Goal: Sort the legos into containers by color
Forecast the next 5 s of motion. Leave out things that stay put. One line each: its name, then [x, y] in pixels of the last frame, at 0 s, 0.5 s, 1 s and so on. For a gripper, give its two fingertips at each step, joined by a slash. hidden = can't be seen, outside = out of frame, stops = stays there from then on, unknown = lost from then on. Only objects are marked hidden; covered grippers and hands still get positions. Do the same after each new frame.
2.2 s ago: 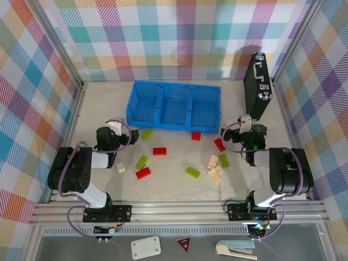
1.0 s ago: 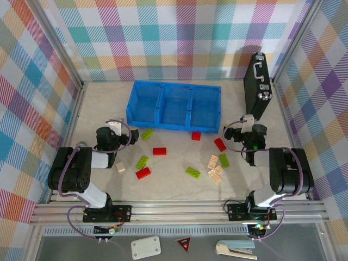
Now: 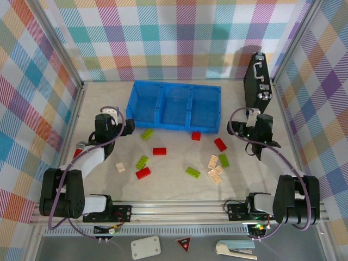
long red lego brick: [220, 145] [220, 145] [220, 145] [220, 145] [220, 145] [220, 143] [220, 139] [219, 131] [215, 123] [211, 115] [212, 112]
robot's left gripper: [112, 122]/[130, 120] [112, 122]/[130, 118] [111, 128]/[130, 128] stops
robot's right gripper: [231, 123]/[247, 124] [225, 132]/[238, 135] [217, 143]/[228, 143] [218, 146]/[228, 145] [217, 146]/[226, 145] [219, 147]/[225, 146] [218, 141]/[223, 141] [217, 133]/[222, 133] [213, 121]/[218, 121] [205, 113]/[210, 113] [212, 113]/[217, 113]

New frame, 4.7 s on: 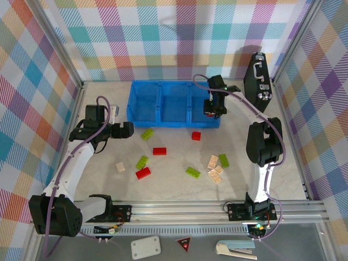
robot's right gripper: [207, 112]/[212, 113] [214, 113]/[219, 113] [206, 108]/[211, 107] [203, 112]/[208, 111] [201, 112]/[208, 111] [200, 112]/[208, 111] [194, 137]/[207, 137] [192, 134]/[204, 135] [191, 135]/[202, 135] [192, 135]/[202, 136] [192, 133]/[200, 133]

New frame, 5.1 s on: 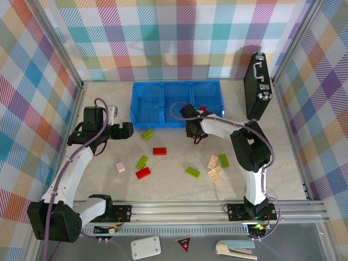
square red lego brick: [195, 135] hidden hidden hidden hidden [201, 103] stops
robot's left gripper: [112, 128]/[130, 127] [112, 128]/[131, 128] [112, 128]/[131, 128] [112, 128]/[130, 128] [111, 128]/[130, 128] [112, 128]/[130, 128] [113, 129]/[131, 129] [114, 130]/[132, 129] [114, 130]/[132, 130] [119, 141]/[135, 138] [133, 154]/[147, 154]
robot's right gripper: [192, 133]/[200, 133] [195, 128]/[203, 128] [200, 119]/[208, 119] [205, 110]/[213, 110] [202, 102]/[209, 102] [199, 100]/[205, 100] [198, 101]/[206, 101] [199, 97]/[208, 97] [203, 107]/[213, 107] [207, 125]/[218, 125] [212, 138]/[223, 139]

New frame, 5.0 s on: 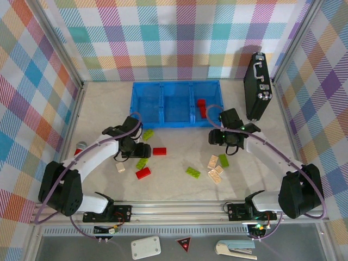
lime green lego brick: [142, 163] [142, 163] [142, 163] [142, 163] [143, 156] [144, 146] [148, 125] [147, 113] [151, 103] [163, 101] [172, 104]
robot's left gripper: [134, 155]/[147, 155] [137, 158]/[148, 158] [140, 159]/[149, 160] [141, 158]/[147, 159] [141, 155]/[146, 156] [142, 140]/[148, 141] [146, 119]/[151, 119] [144, 108]/[149, 108] [147, 97]/[152, 97] [160, 97]/[165, 96] [171, 101]/[176, 100]
robot's right gripper: [212, 139]/[223, 139] [215, 146]/[226, 146] [217, 145]/[227, 145] [218, 146]/[228, 147] [218, 146]/[229, 147] [220, 147]/[231, 147] [224, 148]/[235, 149] [226, 150]/[237, 151] stops

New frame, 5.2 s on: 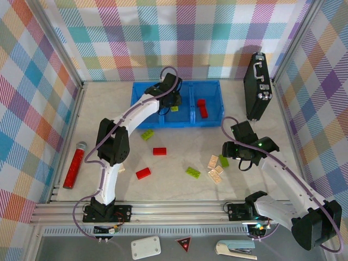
lime green lego brick: [174, 105] [175, 109] [176, 112] [177, 115] stops
lime green lego brick: [223, 160] [223, 160] [223, 160] [223, 160] [223, 160] [223, 160] [223, 161] [223, 161] [223, 161] [221, 156] [210, 143]
robot's left gripper: [172, 101]/[176, 100] [173, 109]/[178, 108] [173, 110]/[180, 109] [172, 101]/[180, 100] [163, 112]/[171, 112] [140, 123]/[149, 124] [127, 129]/[135, 132] [126, 128]/[134, 130] [126, 128]/[134, 130] [125, 128]/[132, 130] [123, 126]/[131, 128]
robot's right gripper: [226, 151]/[238, 152] [226, 151]/[237, 152] [226, 150]/[238, 152] [226, 151]/[238, 152] [224, 152]/[236, 153] [222, 156]/[233, 157] [219, 160]/[229, 161] [218, 160]/[228, 161] [219, 161]/[226, 161] [220, 156]/[226, 157] [207, 143]/[213, 143]

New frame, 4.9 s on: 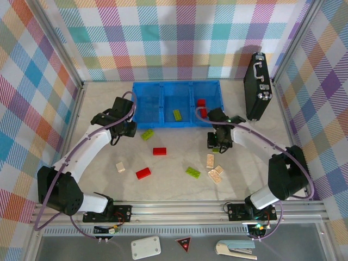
lime green lego brick: [215, 146] [189, 132] [182, 124] [176, 116] [171, 114] [168, 115] stops
robot's left gripper: [123, 127]/[131, 128] [125, 127]/[133, 128] [125, 127]/[133, 129] [125, 127]/[133, 129] [125, 128]/[133, 129] [126, 128]/[134, 130] [128, 130]/[136, 132] [135, 134]/[144, 135] [145, 142]/[158, 143] [149, 148]/[166, 149] [153, 151]/[168, 152]
robot's right gripper: [211, 146]/[218, 146] [185, 132]/[191, 131] [172, 120]/[178, 119] [169, 114]/[175, 113] [168, 113]/[175, 113] [168, 113]/[175, 113] [171, 119]/[179, 118] [184, 128]/[192, 127] [197, 141]/[206, 140] [203, 148]/[212, 147] [203, 148]/[212, 147]

